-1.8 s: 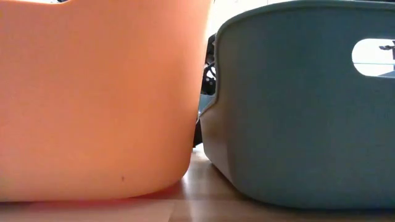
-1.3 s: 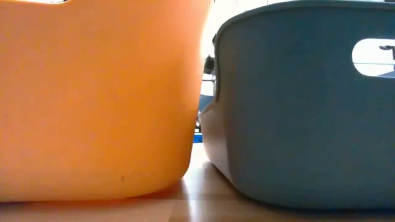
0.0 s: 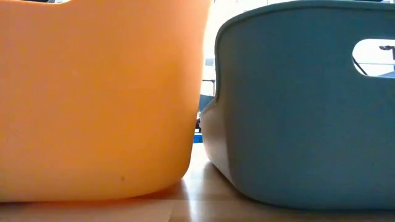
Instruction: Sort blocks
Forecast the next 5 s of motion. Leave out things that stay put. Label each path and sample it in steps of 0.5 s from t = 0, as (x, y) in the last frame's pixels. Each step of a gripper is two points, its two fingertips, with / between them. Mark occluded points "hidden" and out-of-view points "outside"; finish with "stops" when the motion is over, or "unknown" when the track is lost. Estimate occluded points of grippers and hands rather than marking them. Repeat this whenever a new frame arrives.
black robot gripper: outside outside outside (209, 77)/(216, 85) (200, 80)/(205, 89) (194, 86)/(200, 97) (191, 92)/(198, 101) (190, 90)/(198, 98) (191, 85)/(199, 92) (191, 83)/(199, 89) (193, 81)/(200, 88)

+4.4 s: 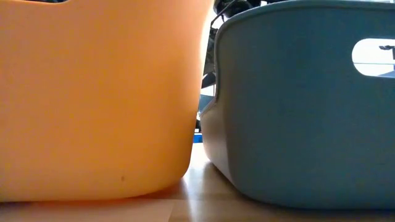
black robot gripper: (191, 83)/(199, 89) (192, 82)/(200, 88) (197, 77)/(203, 83) outside outside outside outside outside outside outside outside

